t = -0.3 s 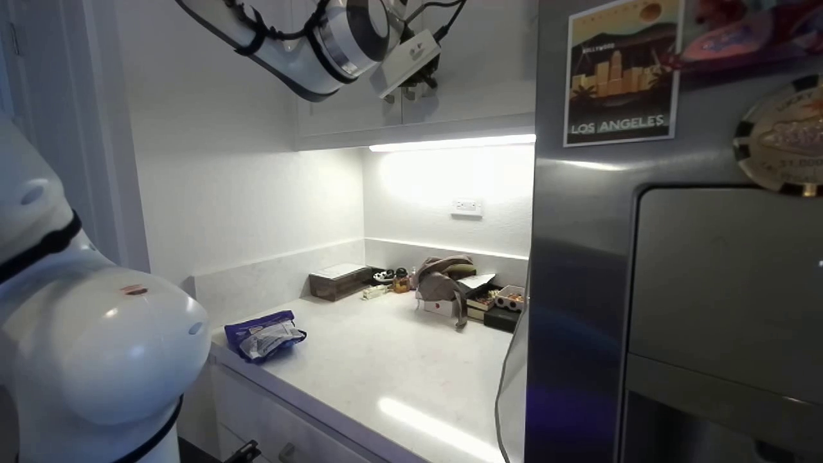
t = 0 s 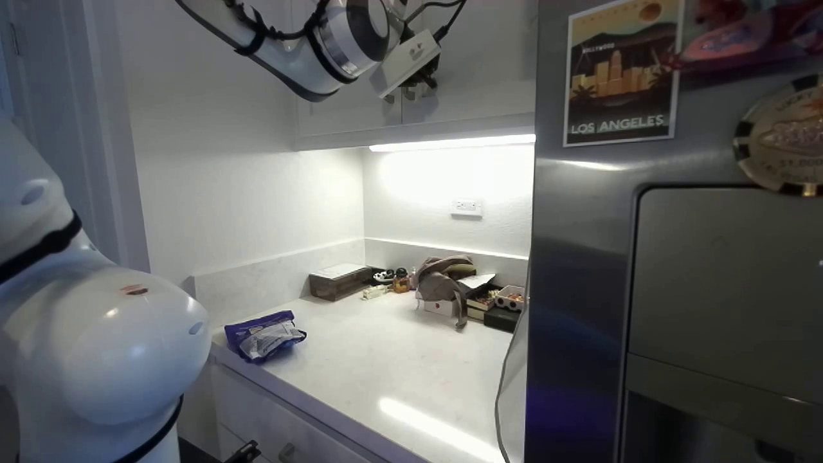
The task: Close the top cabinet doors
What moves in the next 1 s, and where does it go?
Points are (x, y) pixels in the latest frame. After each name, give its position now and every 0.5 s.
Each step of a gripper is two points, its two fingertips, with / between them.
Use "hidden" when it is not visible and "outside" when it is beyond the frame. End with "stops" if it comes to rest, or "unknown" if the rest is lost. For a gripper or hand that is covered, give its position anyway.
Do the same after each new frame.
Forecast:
gripper: (433, 83)/(433, 83) (435, 81)/(427, 88) (412, 81)/(384, 96)

